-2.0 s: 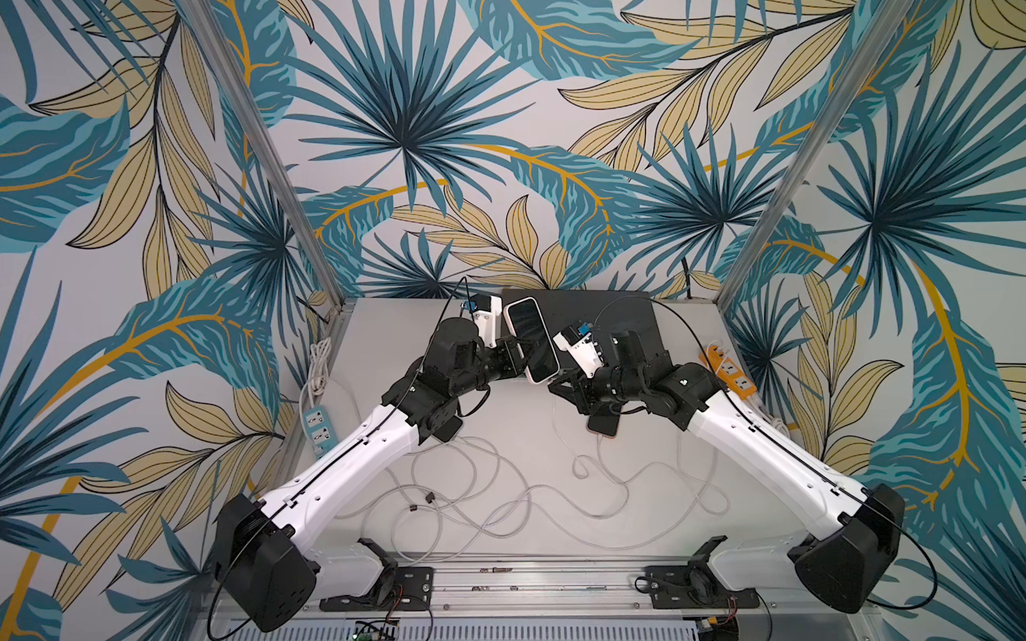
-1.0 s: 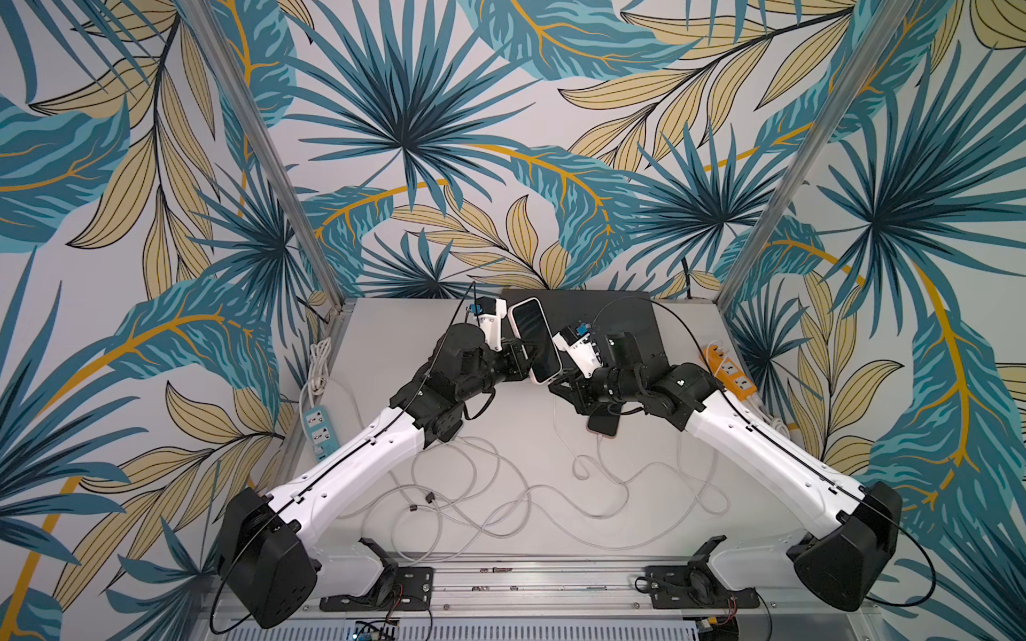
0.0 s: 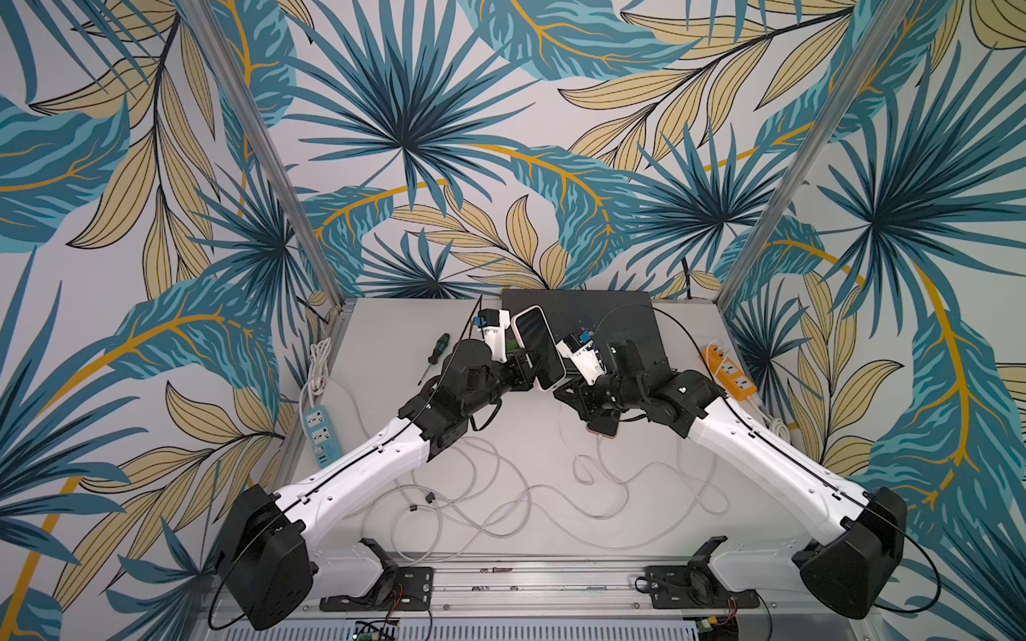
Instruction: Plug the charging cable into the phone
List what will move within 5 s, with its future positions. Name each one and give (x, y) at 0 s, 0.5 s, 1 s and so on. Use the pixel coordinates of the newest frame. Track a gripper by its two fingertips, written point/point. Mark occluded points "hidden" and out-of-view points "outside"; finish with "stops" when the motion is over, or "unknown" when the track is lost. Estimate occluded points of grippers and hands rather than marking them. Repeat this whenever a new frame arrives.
phone with white case: (539, 348) (539, 348) (539, 349) (540, 351) (539, 350) (539, 348) (539, 346) (539, 346) (540, 344) (544, 354) (538, 393)
left gripper: (540, 354)/(535, 362) (541, 356)/(536, 364) (542, 357)/(537, 365) (543, 359)/(539, 367) (543, 358)/(539, 366) (543, 357)/(539, 365) (543, 356)/(539, 364) (543, 356)/(539, 364) (546, 354)/(541, 362) (553, 367)/(547, 374) (539, 404)/(534, 409)
right gripper: (553, 393)/(555, 397) (552, 393)/(554, 397) (552, 393)/(553, 397) (553, 394)/(555, 399) (553, 392)/(555, 396) (553, 390)/(555, 395) (553, 387)/(555, 392) (553, 385)/(555, 390) (553, 383)/(555, 388) (549, 371)/(555, 385) (556, 359)/(565, 377)

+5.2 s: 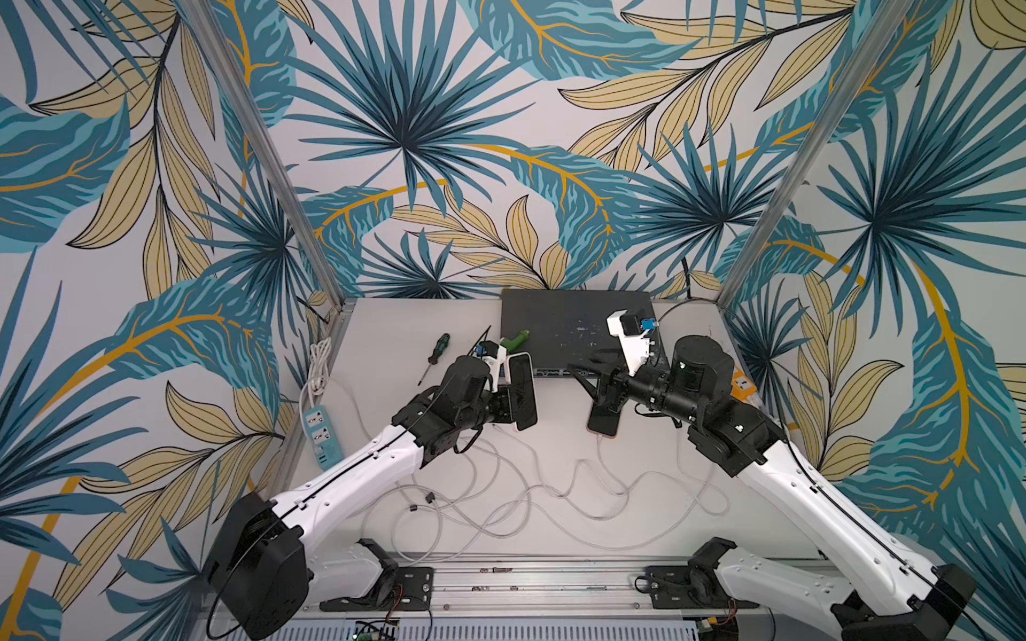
phone with white case: (523, 391) (423, 401) (406, 422) (401, 431) (403, 433) (404, 436) (426, 415) (466, 355) (495, 320) (507, 328) (509, 334)
left gripper: (524, 401)/(519, 407) (430, 405)/(425, 413) (412, 428)/(406, 435) (406, 437)/(400, 444) (407, 439)/(401, 446) (409, 441)/(402, 447) (430, 418)/(425, 426) (469, 360)/(465, 369) (499, 325)/(494, 335) (511, 332)/(504, 340) (512, 339)/(507, 345)
right gripper: (569, 365)/(579, 383) (534, 405)/(547, 415) (498, 416)/(509, 426) (484, 425)/(498, 434) (483, 431)/(499, 441) (488, 432)/(498, 438) (507, 396)/(510, 401) (511, 390)/(512, 396) (514, 390)/(514, 396) stops

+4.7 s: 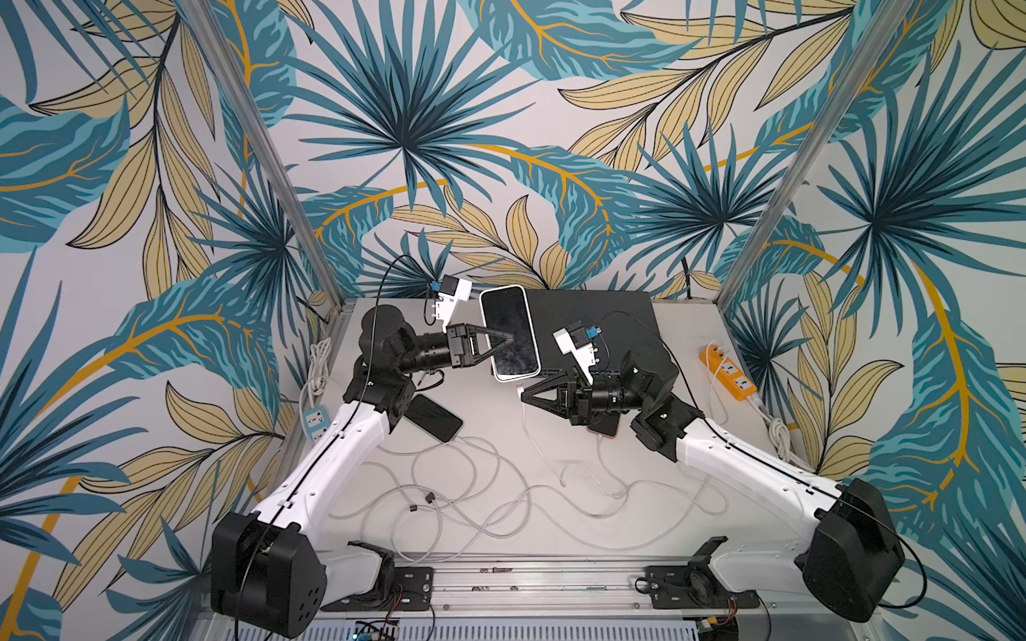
phone with white case: (510, 333) (508, 335) (511, 335) (509, 337) (508, 337) (511, 345) (522, 370) (534, 397) (544, 419) stops
left gripper: (513, 338)/(507, 345) (511, 340)/(507, 346) (516, 340)/(508, 346) (514, 342)/(508, 348) (513, 343)/(507, 350) (515, 350)/(509, 357) (522, 372)/(518, 378) (533, 395)/(529, 402) (539, 409)/(537, 419) (510, 397)/(517, 409) (438, 421)/(473, 400)
right gripper: (519, 393)/(519, 399) (521, 393)/(521, 397) (521, 393)/(521, 397) (523, 393)/(523, 397) (523, 392)/(523, 397) (535, 391)/(536, 398) (581, 391)/(587, 405) (607, 393)/(615, 411) stops

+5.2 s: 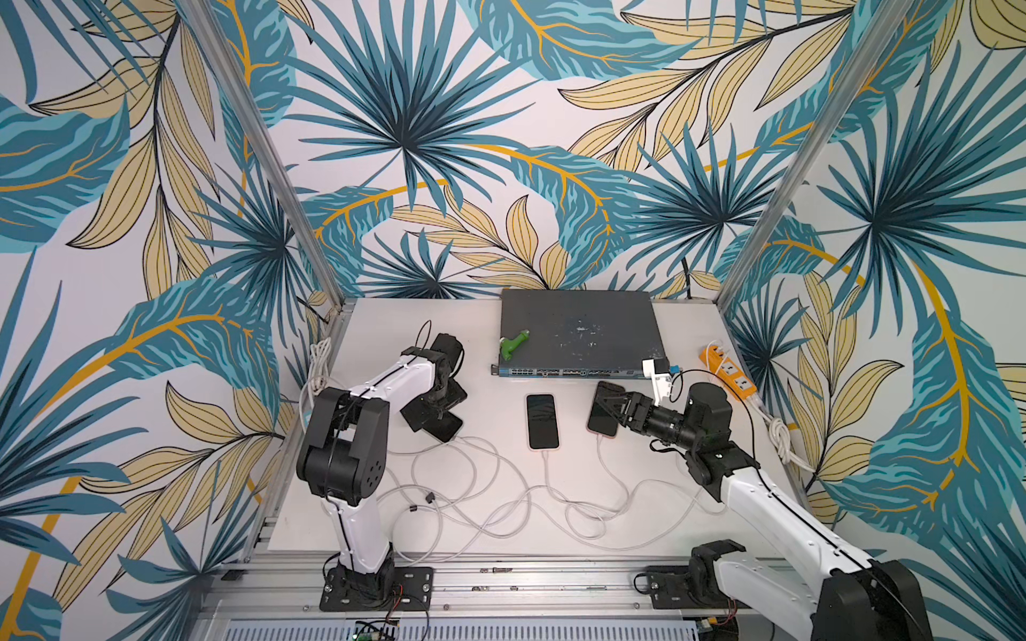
black phone with pale green edge: (431, 417) (435, 417) (437, 416) (439, 414) (468, 398) (516, 385) (529, 400) (533, 400) (548, 395) (559, 397) (557, 401)
left gripper: (414, 429)/(459, 397) (417, 431)/(464, 396) (419, 430)/(463, 396) (420, 424)/(462, 396) (460, 402)/(483, 391) (528, 384)/(521, 394) (540, 404)/(532, 412) (542, 407)/(533, 418) (550, 404)/(537, 423) (559, 398)/(543, 420) (566, 397)/(552, 412)
right gripper: (603, 402)/(609, 417) (603, 403)/(609, 417) (603, 404)/(609, 418) (603, 404)/(609, 418) (595, 386)/(603, 402) (571, 362)/(580, 379) (545, 368)/(551, 383) (540, 368)/(544, 381) (552, 367)/(556, 378) stops

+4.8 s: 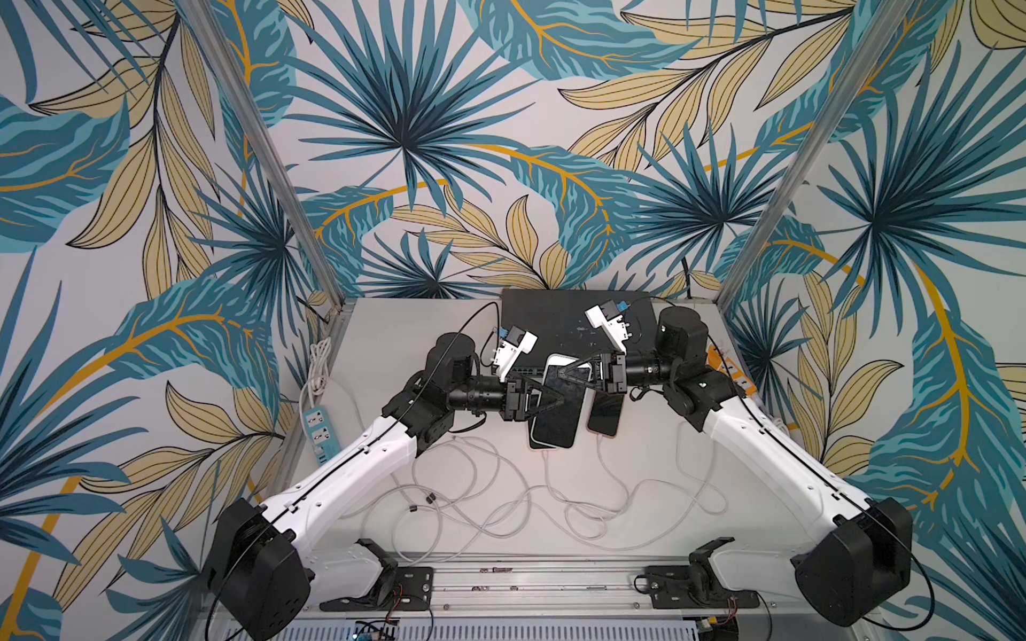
black phone with pale green edge: (558, 401) (556, 402) (541, 400) (429, 412) (387, 435) (382, 439) (383, 440) (391, 429) (406, 398) (418, 371) (422, 363)
left gripper: (564, 396)/(550, 413) (571, 401)/(558, 409) (548, 397)/(541, 405) (433, 411)/(428, 420) (389, 435)/(382, 443) (385, 439)/(378, 447) (386, 440)/(379, 448) (393, 429)/(387, 438) (408, 399)/(403, 408) (422, 372)/(417, 382) (426, 365)/(422, 374)
right gripper: (558, 372)/(564, 380) (555, 373)/(561, 381) (552, 369)/(558, 382) (517, 406)/(527, 414) (470, 432)/(478, 440) (457, 443)/(465, 449) (460, 437)/(465, 442) (472, 424)/(477, 428) (495, 421)/(499, 425) (477, 421)/(481, 425) (466, 418)/(469, 422)

